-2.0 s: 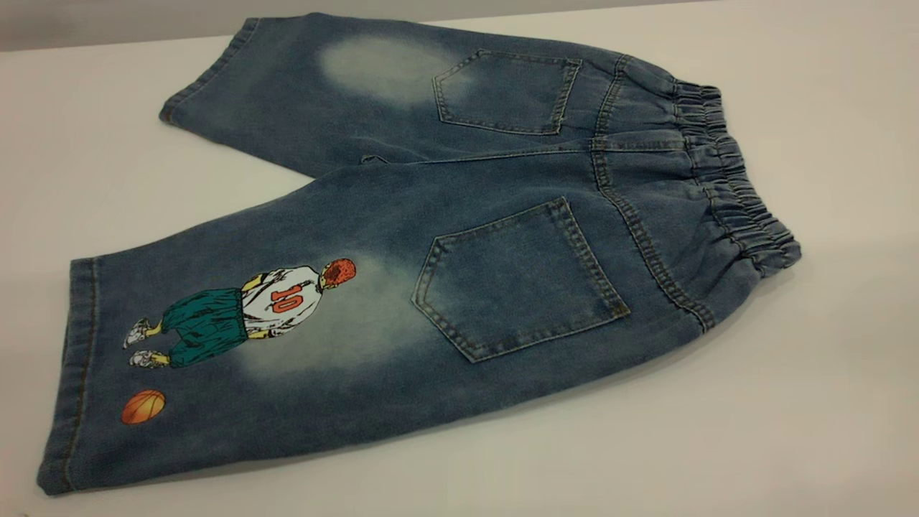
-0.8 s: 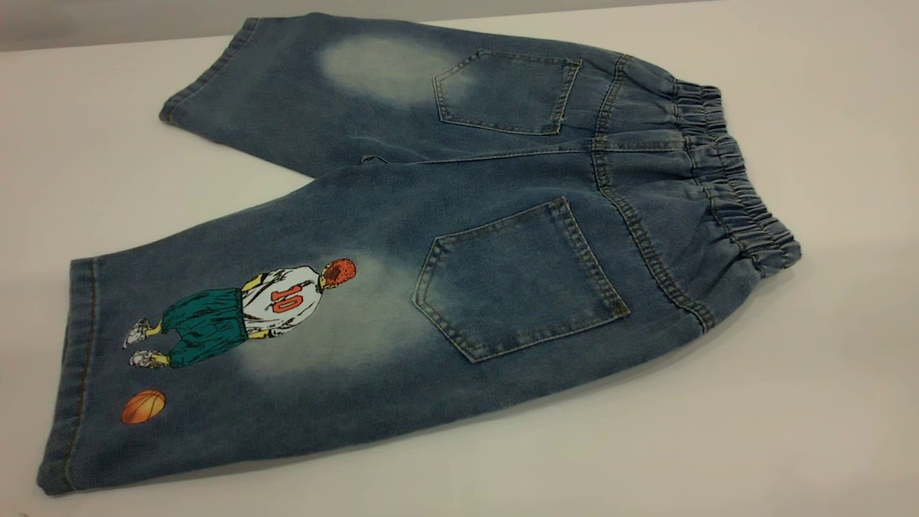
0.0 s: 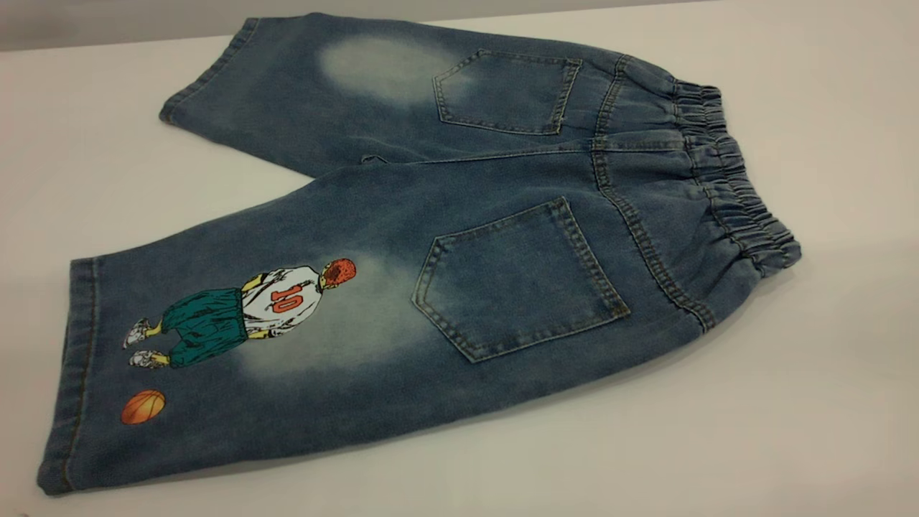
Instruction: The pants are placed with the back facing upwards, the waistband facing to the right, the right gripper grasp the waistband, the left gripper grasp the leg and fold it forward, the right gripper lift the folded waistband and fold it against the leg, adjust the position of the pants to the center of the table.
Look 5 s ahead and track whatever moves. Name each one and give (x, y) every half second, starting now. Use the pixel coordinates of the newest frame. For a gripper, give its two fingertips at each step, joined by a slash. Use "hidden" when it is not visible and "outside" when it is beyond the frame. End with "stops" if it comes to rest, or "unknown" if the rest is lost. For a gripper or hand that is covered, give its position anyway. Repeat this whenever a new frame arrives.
left gripper: outside outside outside (99, 81)/(0, 138) (129, 102)/(0, 165) (129, 102)/(0, 165) (129, 103)/(0, 166) (129, 104)/(0, 167) (129, 105)/(0, 168) (128, 106)/(0, 170) (124, 143)/(0, 204)
right gripper: outside outside outside (789, 176)/(874, 202) (733, 238)/(804, 265) (760, 228)/(823, 241) (759, 224)/(818, 238) (757, 241)/(813, 249) (756, 257)/(808, 260) (739, 272)/(788, 275) (739, 268)/(771, 270)

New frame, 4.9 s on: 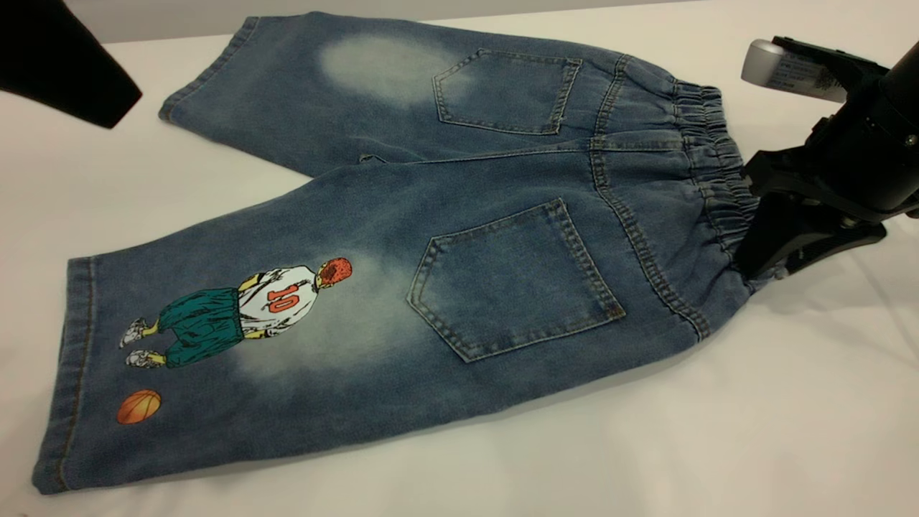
blue denim pants: (411, 241) (405, 240) (400, 239) (399, 238) (399, 238) (399, 238) (399, 238) (398, 235) (406, 223) (402, 135) (393, 91)
left gripper: (126, 111)/(0, 174) (117, 246)/(0, 298) (135, 355)/(22, 371) (77, 435)/(6, 467) (76, 461)/(19, 493) (83, 468)/(47, 491) (87, 460)/(71, 477) (89, 439)/(79, 454) (95, 327)/(88, 342) (75, 55)/(67, 65) outside
right gripper: (741, 270)/(775, 273) (734, 262)/(759, 262) (715, 228)/(738, 231) (706, 215)/(728, 219) (704, 213)/(725, 217) (704, 213)/(724, 217) (704, 213)/(724, 217) (700, 216)/(720, 221) (725, 168)/(747, 174) (700, 92)/(720, 101) (674, 29)/(692, 36)

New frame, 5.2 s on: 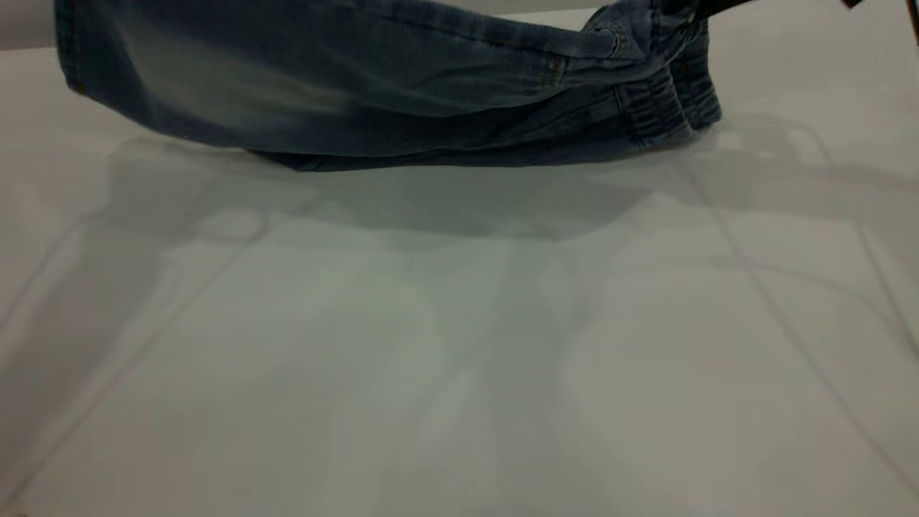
blue denim pants: (391, 78) (404, 78) (412, 80) (408, 83) (398, 88) (395, 95) stops
left gripper: outside outside (164, 11)/(154, 10) (170, 16)/(156, 14) (186, 18)/(161, 16) (208, 11)/(176, 9) (267, 20)/(231, 16) outside outside outside outside
right gripper: (666, 9)/(684, 16) (633, 18)/(650, 27) (600, 0)/(617, 4) outside (620, 10)/(650, 19) (630, 51)/(673, 79) (650, 83)/(695, 116) (646, 76)/(696, 116) (628, 52)/(687, 105) (622, 45)/(682, 103) (622, 61)/(677, 118)

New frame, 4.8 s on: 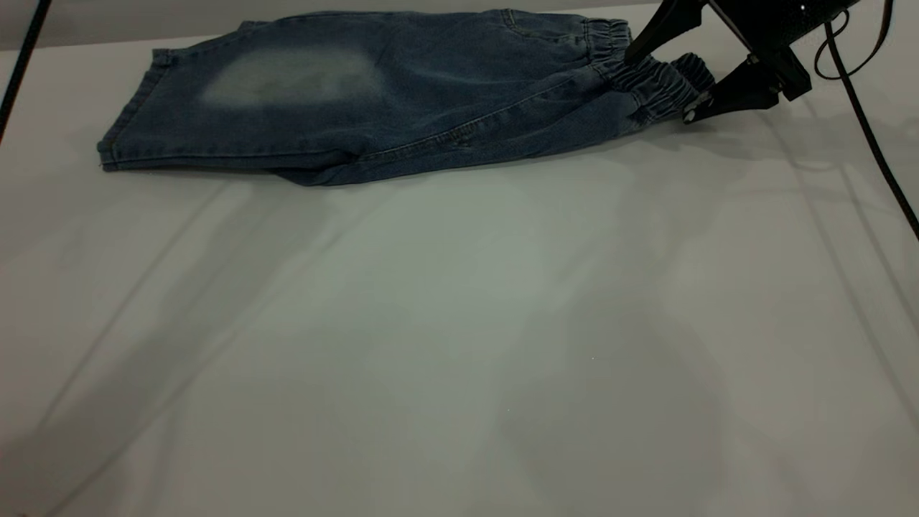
blue denim pants: (393, 98) (393, 98) (391, 97) (397, 98) (425, 109) (470, 135) (452, 131) (447, 131) (423, 129) (394, 131) (376, 135)
left gripper: outside outside (362, 6)/(330, 3) (424, 92)/(389, 88) (517, 164)/(491, 167) (551, 172)/(531, 167) (468, 173)/(445, 176) (444, 170)/(422, 175) (414, 88)/(394, 94) outside outside
right gripper: (627, 60)/(686, 116) (615, 63)/(664, 120) (623, 82)/(653, 109) (653, 27)/(679, 40) outside outside outside outside outside outside outside

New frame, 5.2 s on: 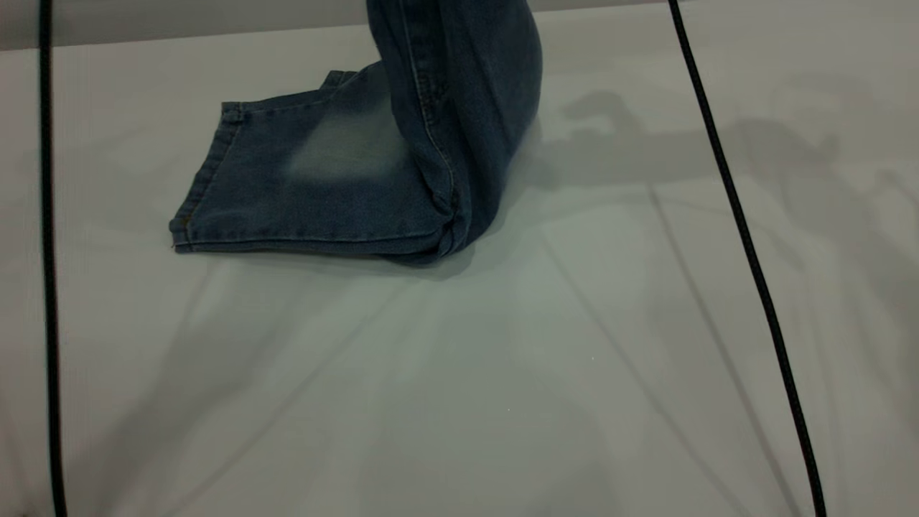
blue denim pants: (376, 135) (372, 136) (361, 142) (352, 153) (343, 160) (337, 164) (337, 164) (337, 164) (337, 164) (338, 165) (362, 176)
right gripper: outside outside outside (233, 63)/(250, 76) (257, 28)/(289, 66) (342, 45)/(391, 97) (453, 118)/(510, 164) (384, 71)/(441, 129) (213, 26)/(290, 77) (240, 100)/(327, 106) (356, 151)/(424, 135)

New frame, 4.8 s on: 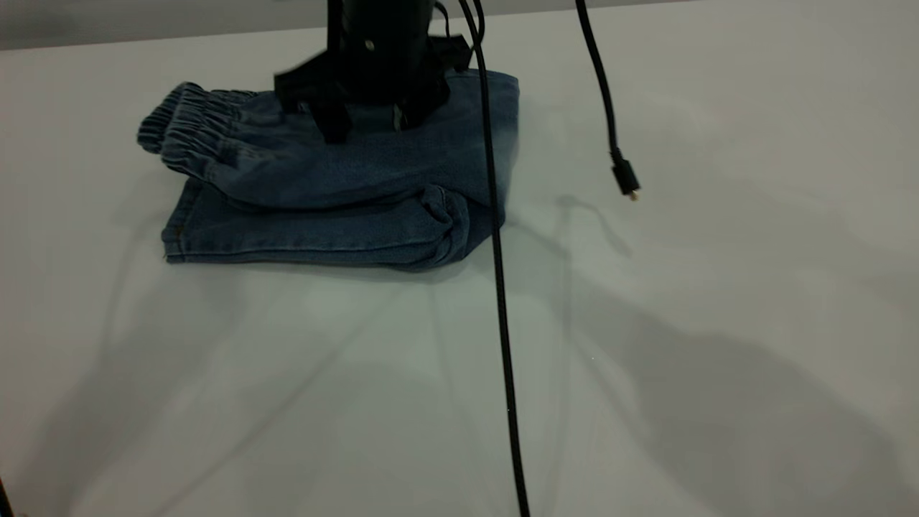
blue denim pants: (340, 168) (407, 193) (445, 206) (440, 202) stops
right gripper: (335, 139)/(404, 126) (402, 175)/(466, 152) (416, 191)/(480, 162) (349, 175)/(421, 147) (302, 225)/(374, 193) outside outside outside outside outside outside

